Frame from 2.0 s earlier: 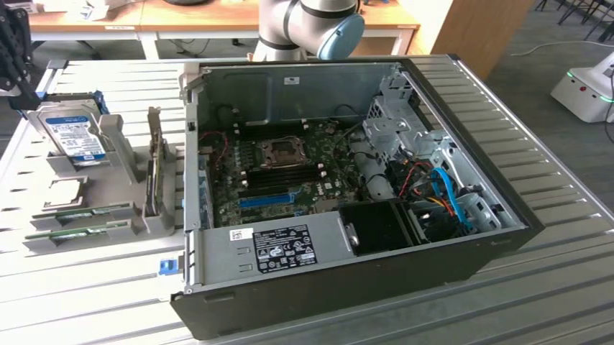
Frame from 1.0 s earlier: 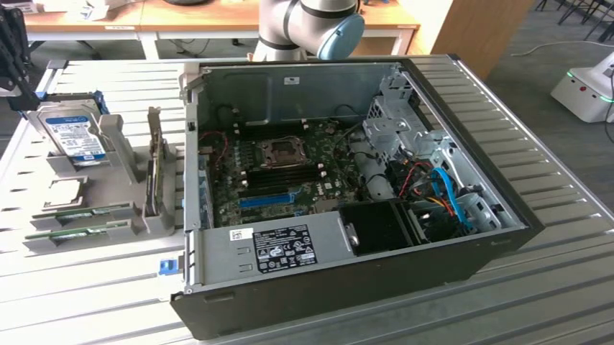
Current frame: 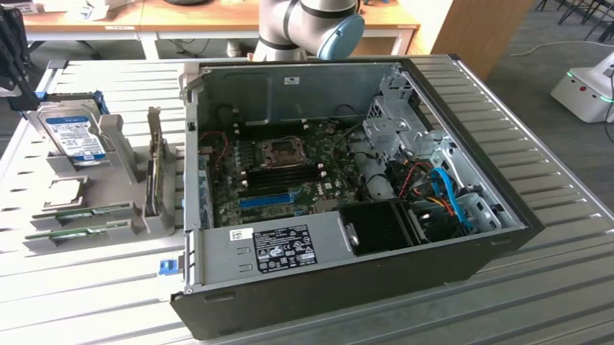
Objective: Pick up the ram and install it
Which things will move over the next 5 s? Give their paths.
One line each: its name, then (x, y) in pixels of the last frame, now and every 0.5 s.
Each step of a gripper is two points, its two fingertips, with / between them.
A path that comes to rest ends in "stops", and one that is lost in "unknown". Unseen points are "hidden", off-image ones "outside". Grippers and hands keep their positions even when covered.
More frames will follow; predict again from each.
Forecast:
black robot gripper: (25, 109)/(3, 97) (25, 110)/(3, 97) (25, 110)/(3, 98) (24, 111)/(2, 99) (24, 112)/(2, 99) (23, 113)/(1, 100) (23, 114)/(1, 101) (24, 116)/(1, 103) (25, 118)/(2, 105) (26, 120)/(2, 107) (28, 124)/(3, 111)

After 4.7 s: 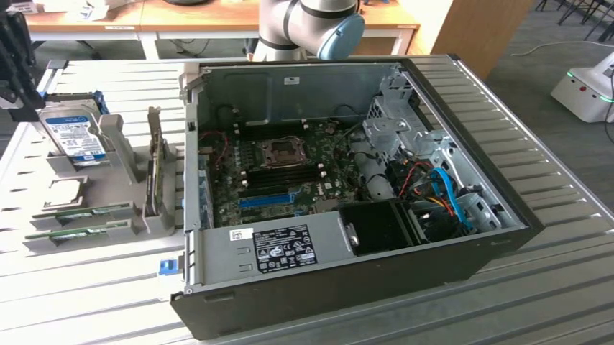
black robot gripper: (26, 121)/(2, 108) (30, 126)/(4, 113) (33, 130)/(7, 118) (37, 135)/(10, 123) (41, 140)/(13, 128) (45, 146)/(17, 133) (48, 151)/(21, 139) (51, 155)/(25, 144) (54, 158)/(28, 148) (57, 162)/(31, 152) (58, 164)/(33, 155)

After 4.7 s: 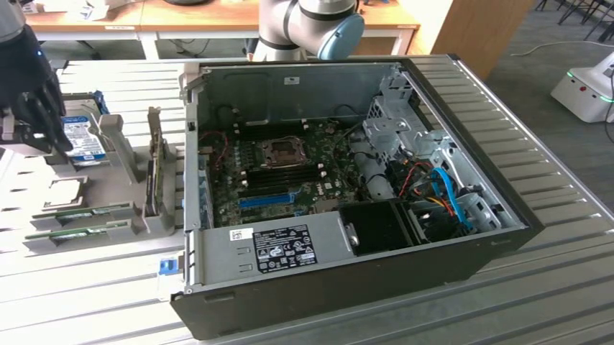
black robot gripper: (58, 163)/(32, 153) (59, 165)/(34, 156) (61, 168)/(35, 159) (62, 170)/(37, 162) (63, 172)/(38, 164) (65, 175)/(41, 166) (67, 177)/(43, 169) (68, 179)/(45, 172) (69, 181)/(46, 174) (71, 182)/(48, 177) (72, 184)/(50, 179)

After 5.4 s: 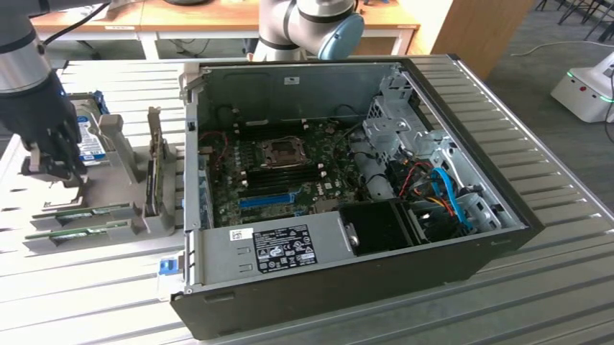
black robot gripper: (73, 186)/(51, 181) (73, 187)/(52, 182) (74, 188)/(52, 184) (75, 189)/(53, 185) (75, 190)/(53, 187) (74, 192)/(53, 189) (74, 194)/(52, 191) (73, 196)/(51, 193) (72, 199)/(50, 196) (72, 201)/(49, 199) (71, 204)/(48, 202)

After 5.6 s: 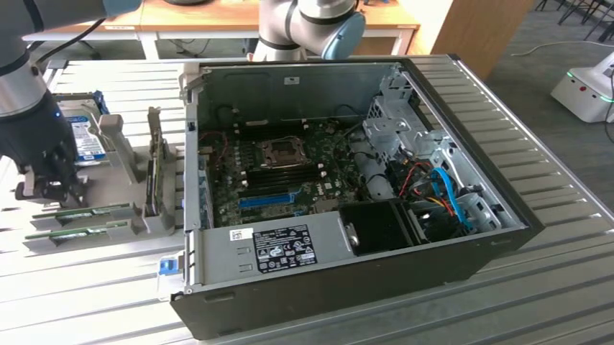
black robot gripper: (70, 207)/(47, 206) (69, 209)/(46, 209) (69, 211)/(46, 212) (68, 214)/(45, 215) (67, 216)/(44, 218) (67, 218)/(44, 222) (66, 221)/(43, 225) (66, 222)/(43, 227) (66, 222)/(43, 227) (68, 225)/(45, 230) (70, 227)/(47, 232)

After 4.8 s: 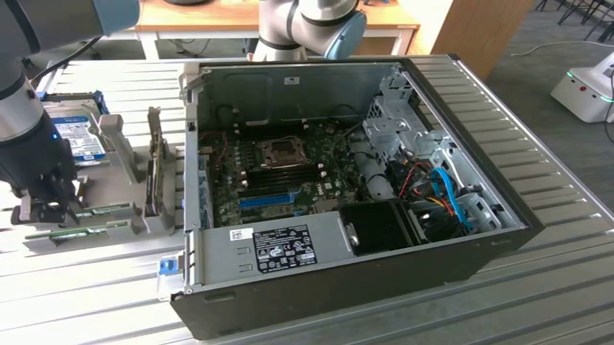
black robot gripper: (69, 226)/(46, 231) (71, 228)/(49, 234) (73, 229)/(51, 235) (75, 231)/(53, 237) (77, 232)/(55, 239) (78, 233)/(57, 240) (79, 234)/(58, 241) stops

